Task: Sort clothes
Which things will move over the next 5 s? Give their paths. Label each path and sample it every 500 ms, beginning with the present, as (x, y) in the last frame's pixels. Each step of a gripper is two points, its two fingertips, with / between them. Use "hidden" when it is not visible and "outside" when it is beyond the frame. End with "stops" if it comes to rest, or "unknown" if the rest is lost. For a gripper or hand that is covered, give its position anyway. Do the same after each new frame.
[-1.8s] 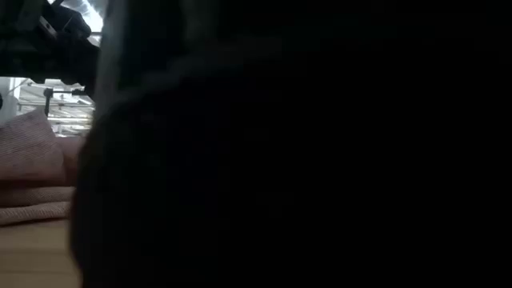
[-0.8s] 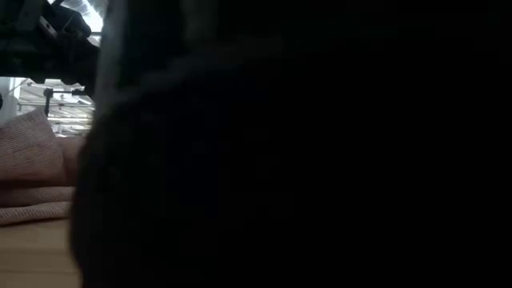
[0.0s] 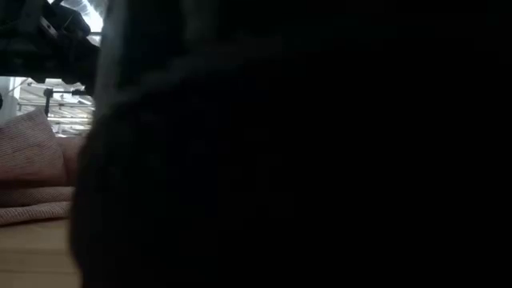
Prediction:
left gripper: (120, 112)/(132, 100) (128, 88)/(140, 76) outside outside outside outside outside outside outside outside outside

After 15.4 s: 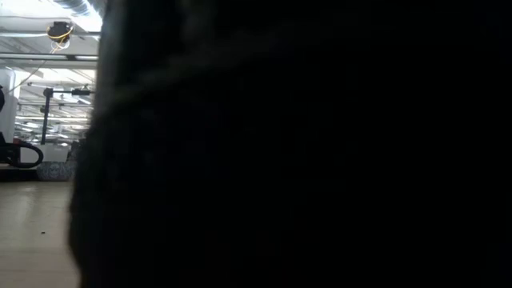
black garment: (308, 152) (329, 172) (299, 153) (282, 67) (271, 22) (278, 70) (290, 70) (289, 85) (288, 92) (285, 99) (280, 110)
right gripper: outside (364, 173)/(379, 173) (314, 144)/(326, 144) outside outside (278, 16)/(286, 17) (285, 3)/(293, 3) outside (354, 74)/(362, 82) outside outside

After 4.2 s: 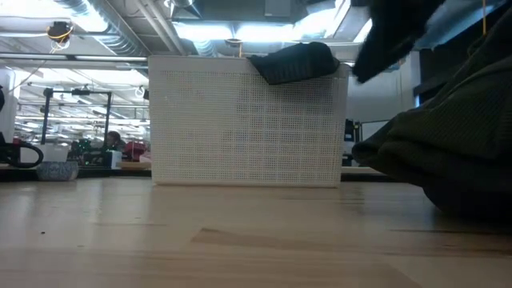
black garment: (288, 92) (283, 103) (278, 115) (274, 126) (274, 126) (274, 126) (274, 126) (274, 126) (274, 126) (274, 126) hidden
dark green hoodie: (470, 136) (470, 136) (470, 136) (470, 136) (470, 136) (470, 136) (472, 146) (473, 158) (455, 155) (426, 130) (388, 128)
right gripper: (354, 74)/(362, 82) outside outside outside outside outside outside (422, 146)/(490, 136) (437, 97)/(470, 93) outside outside

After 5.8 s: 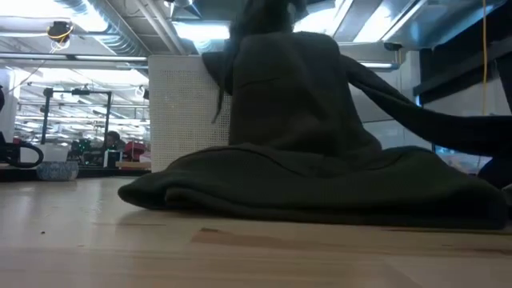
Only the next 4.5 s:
dark green hoodie: (308, 146) (308, 147) (308, 147) (303, 147) (298, 146) (272, 153) (236, 101) (250, 51) (268, 60) (269, 79)
right gripper: (244, 38)/(272, 38) outside (368, 43)/(374, 40) (350, 90)/(362, 86) (331, 137)/(350, 132) (305, 142)/(322, 141) outside (244, 12)/(254, 12) (242, 29)/(261, 30) outside

